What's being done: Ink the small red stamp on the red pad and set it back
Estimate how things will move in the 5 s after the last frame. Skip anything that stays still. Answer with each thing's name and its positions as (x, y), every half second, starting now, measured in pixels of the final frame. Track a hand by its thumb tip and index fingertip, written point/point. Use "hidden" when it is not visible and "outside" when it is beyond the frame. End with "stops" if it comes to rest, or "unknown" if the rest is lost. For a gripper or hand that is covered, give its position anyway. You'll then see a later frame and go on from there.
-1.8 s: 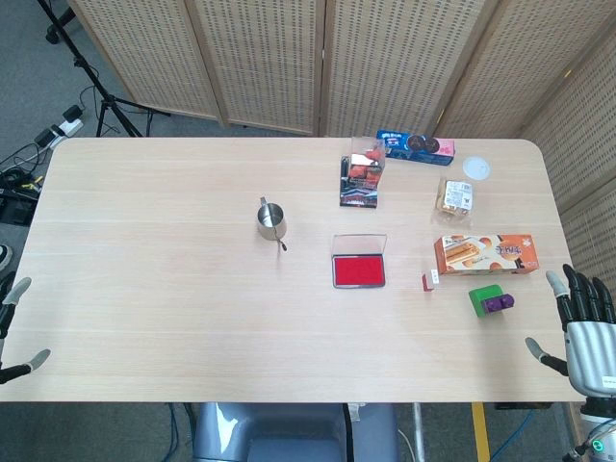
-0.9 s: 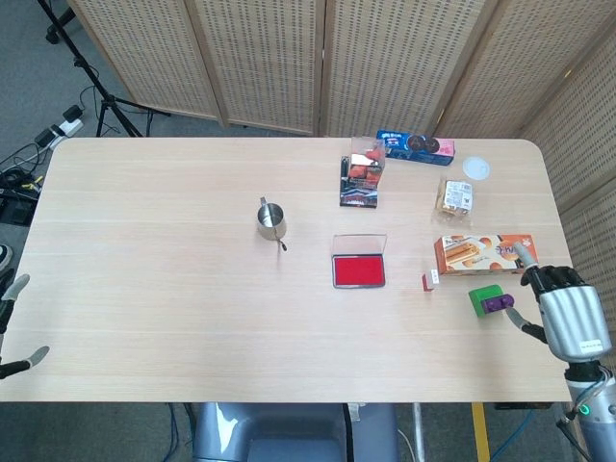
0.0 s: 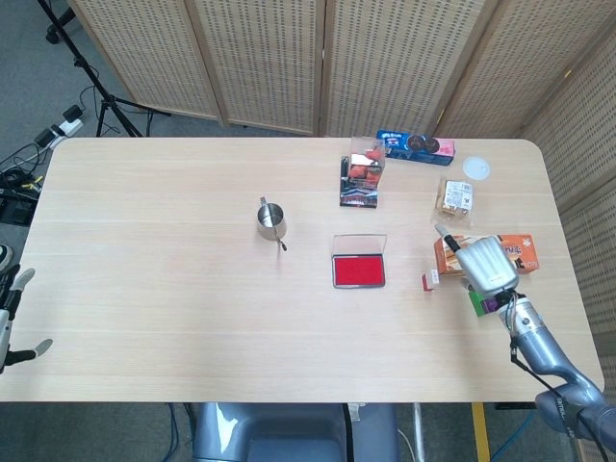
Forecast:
small red and white stamp: (430, 280) (430, 280) (430, 280) (428, 279) (421, 277) (416, 275) stops
right robot hand: (463, 280)/(437, 225) (453, 283)/(428, 231) (445, 283)/(420, 232) (437, 281)/(413, 231) (426, 278)/(404, 227) (422, 281)/(398, 228) (424, 284)/(407, 246) (425, 282)/(419, 258) (427, 279)/(423, 259) (427, 277)/(424, 261) (426, 275)/(424, 265)

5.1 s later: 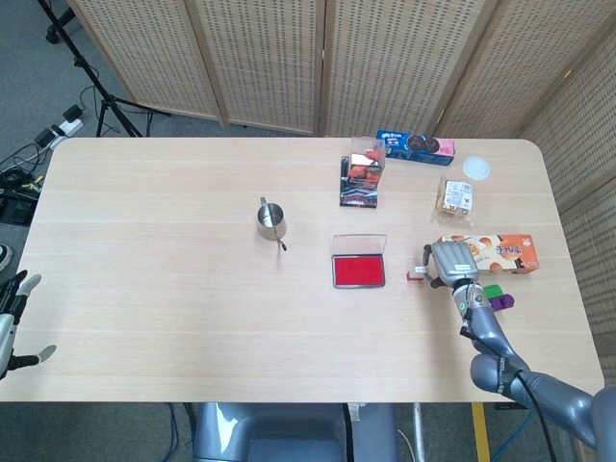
small red and white stamp: (417, 273) (416, 272) (404, 269) (375, 267) (354, 266) (351, 271) (353, 269) (354, 271) (353, 272) (354, 268) (396, 272)
left robot hand: (55, 346)/(39, 275) (55, 346)/(39, 275) (56, 346)/(41, 275) (58, 346)/(44, 276) (58, 346)/(45, 276) (57, 344)/(43, 275) (58, 344)/(44, 274) (58, 344)/(45, 274) (59, 344)/(45, 274) (60, 346)/(46, 275) (64, 348)/(55, 279)
right robot hand: (425, 275)/(424, 266) (423, 276)/(423, 268) (412, 275)/(412, 266) (382, 273)/(381, 263) (360, 272)/(359, 261) (357, 275)/(356, 265) (358, 274)/(358, 264) (360, 275)/(359, 266) (359, 277)/(358, 267) (361, 272)/(360, 262) (403, 277)/(403, 267)

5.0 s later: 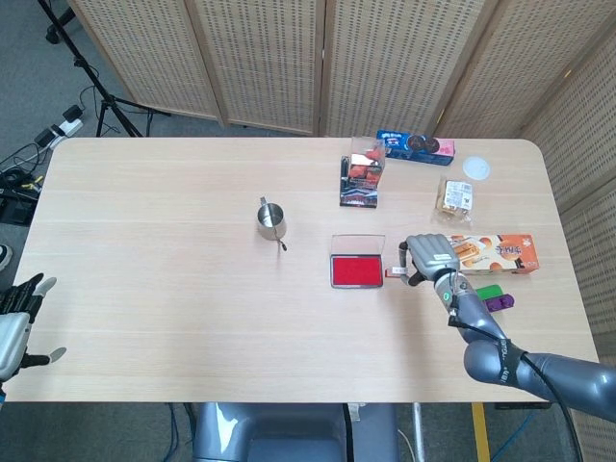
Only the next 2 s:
small red and white stamp: (396, 272) (404, 284) (407, 286) (408, 288) (408, 291)
right robot hand: (403, 277)/(403, 267) (413, 288)/(411, 278) (414, 290)/(413, 281) (416, 292)/(415, 283) (421, 299)/(415, 283)

